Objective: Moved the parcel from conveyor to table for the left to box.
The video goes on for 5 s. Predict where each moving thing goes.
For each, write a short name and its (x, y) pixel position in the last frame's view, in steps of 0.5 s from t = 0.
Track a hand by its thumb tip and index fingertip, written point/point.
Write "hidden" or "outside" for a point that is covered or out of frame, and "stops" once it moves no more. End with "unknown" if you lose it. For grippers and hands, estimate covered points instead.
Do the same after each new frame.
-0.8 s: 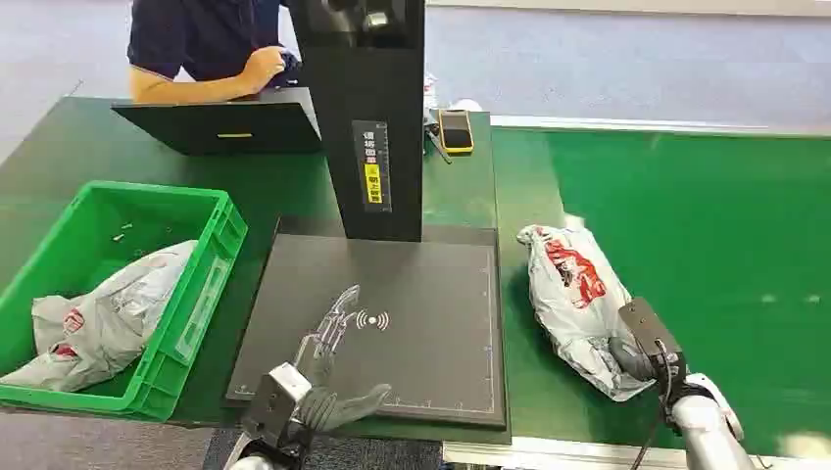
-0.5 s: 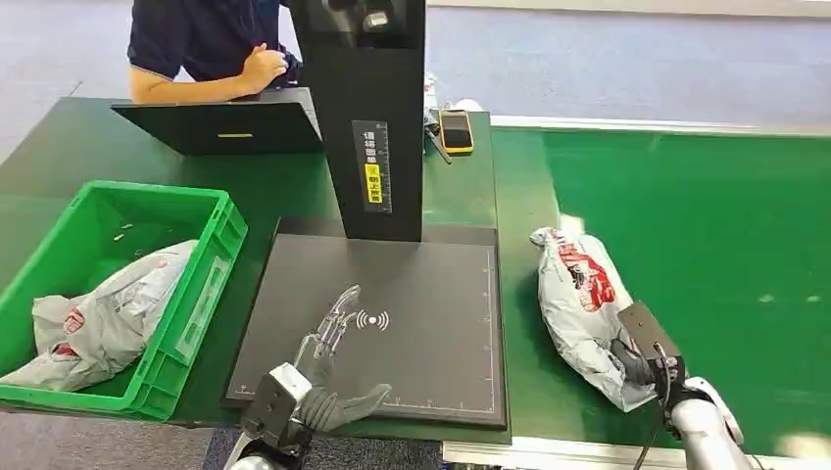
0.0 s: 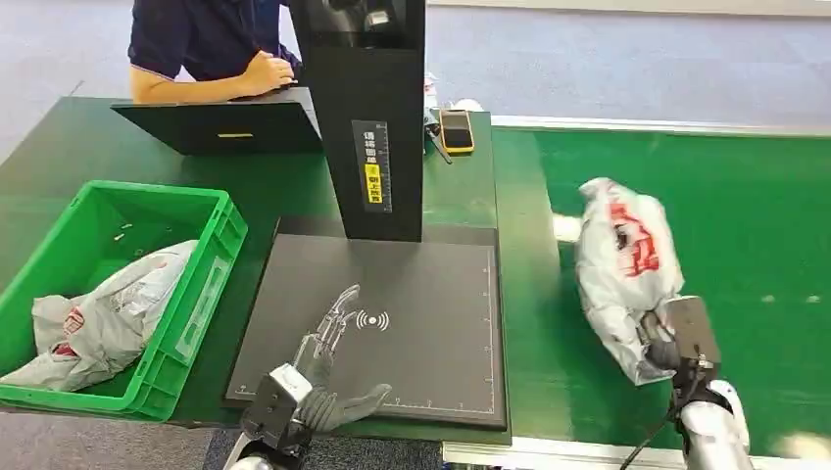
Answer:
white plastic parcel with red print: (630, 277) (757, 302) (748, 274) (606, 245) (424, 310) (426, 317) (428, 325) stops
left robot hand: (388, 387)/(357, 287) (390, 381)/(359, 279) (384, 372)/(345, 270) (348, 352)/(286, 259) (261, 324)/(160, 249) (255, 332)/(152, 256) (293, 351)/(212, 272) (374, 393)/(340, 308) (455, 434)/(468, 345) (484, 452)/(520, 364) (478, 452)/(518, 368)
right robot hand: (648, 348)/(649, 316) (750, 379)/(772, 341) (731, 355)/(764, 327) (606, 317)/(638, 303) (473, 350)/(492, 322) (481, 360)/(509, 309) (507, 377)/(556, 292) (564, 371)/(641, 276) (621, 365)/(727, 260) (645, 369)/(765, 255) (645, 379)/(770, 258)

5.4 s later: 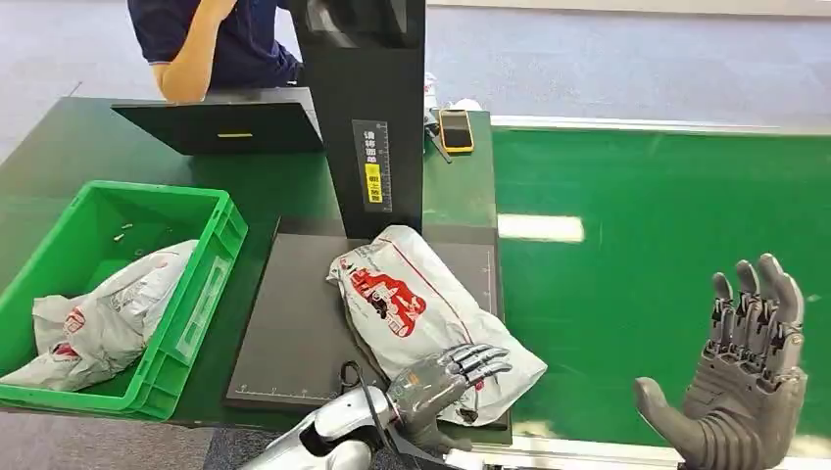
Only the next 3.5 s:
white plastic parcel with red print: (427, 328) (415, 327) (404, 326) (305, 296) (186, 260) (59, 297) (31, 285) (52, 240)
left robot hand: (469, 445)/(509, 366) (468, 422)/(493, 369) (466, 398)/(477, 371) (365, 360)/(359, 342) (239, 318)/(214, 306) (71, 353)/(49, 352) (19, 308)/(3, 319) (60, 237)/(29, 246)
right robot hand: (641, 382)/(767, 257) (643, 389)/(774, 262) (645, 396)/(780, 268) (659, 410)/(798, 283) (675, 426)/(818, 301) (681, 424)/(826, 305) (684, 432)/(829, 315) (678, 435)/(827, 317)

